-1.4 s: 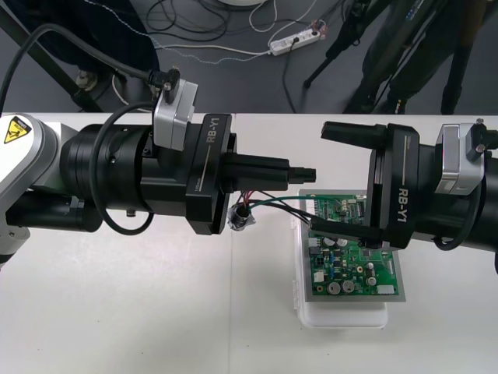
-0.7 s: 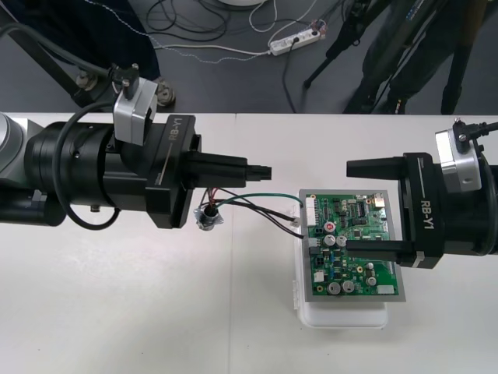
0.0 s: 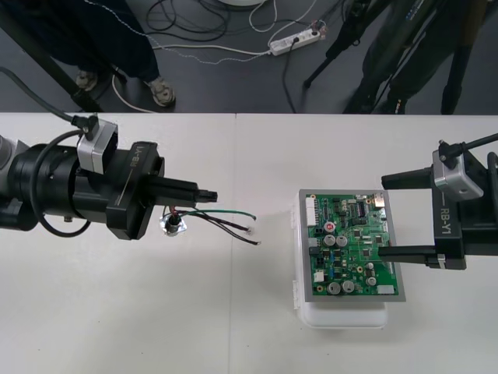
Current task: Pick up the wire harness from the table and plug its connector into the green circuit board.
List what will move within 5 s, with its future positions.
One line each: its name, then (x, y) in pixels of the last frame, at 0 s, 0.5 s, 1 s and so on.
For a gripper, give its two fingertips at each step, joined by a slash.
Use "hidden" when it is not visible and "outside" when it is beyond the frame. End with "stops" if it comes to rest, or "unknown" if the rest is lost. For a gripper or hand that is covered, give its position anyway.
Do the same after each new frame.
wire harness: (204, 219) (206, 236) (209, 253) (212, 267) (220, 278) (229, 283) (240, 282) (249, 275) (255, 266) (261, 257) (265, 256)
robot's left gripper: (192, 202)/(192, 199) (188, 233)/(189, 231) (199, 248)/(200, 246) (207, 258)/(208, 256) (216, 272)/(217, 270) (221, 277)/(222, 275) (239, 279)/(239, 277) (249, 270)/(249, 268) (261, 255)/(261, 253) (271, 250)/(271, 248) (277, 249)/(277, 247)
robot's right gripper: (378, 246)/(380, 184) (403, 245)/(406, 185) (428, 248)/(425, 190) (432, 257)/(427, 202) (432, 263)/(425, 209) (420, 268)/(412, 217) (409, 267)/(402, 217) (403, 271)/(399, 222) (400, 270)/(395, 222) (397, 271)/(391, 222) (395, 271)/(389, 223)

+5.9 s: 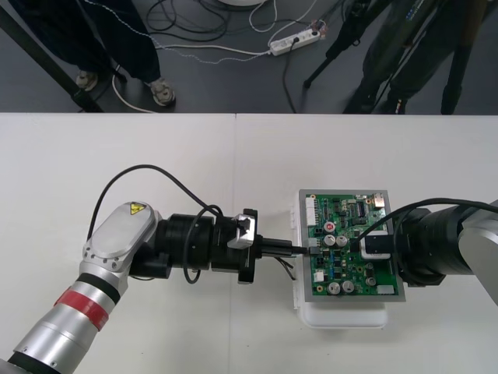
robot's left gripper: (286, 255)/(286, 253) (288, 256)/(288, 254) (288, 256)/(288, 254) (291, 255)/(291, 253) (292, 255)/(292, 253) (294, 255)/(294, 253) (295, 255)/(295, 253) (296, 255)/(296, 253) (296, 255)/(296, 253) (299, 273)/(299, 230) (299, 278)/(299, 225)

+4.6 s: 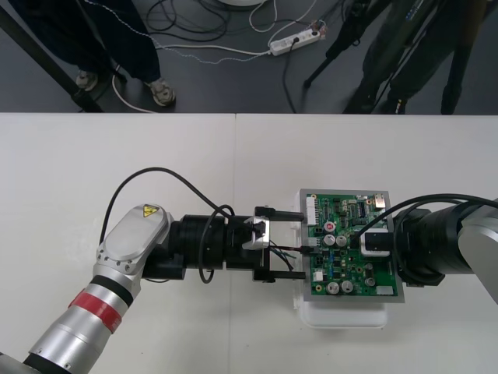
robot's left gripper: (299, 277)/(299, 225) (299, 278)/(299, 225) (292, 275)/(291, 222) (252, 260)/(251, 209) (212, 245)/(215, 192) (167, 235)/(174, 182) (131, 233)/(146, 177) (117, 233)/(135, 175) (105, 237)/(127, 179) (96, 241)/(120, 183) (95, 242)/(120, 185)
robot's right gripper: (394, 271)/(390, 222) (394, 270)/(390, 222) (398, 263)/(395, 214) (406, 264)/(402, 215) (423, 244)/(419, 192) (400, 247)/(394, 191) (404, 237)/(396, 174) (417, 234)/(409, 173) (417, 245)/(406, 184) (406, 258)/(395, 197) (405, 260)/(394, 198)

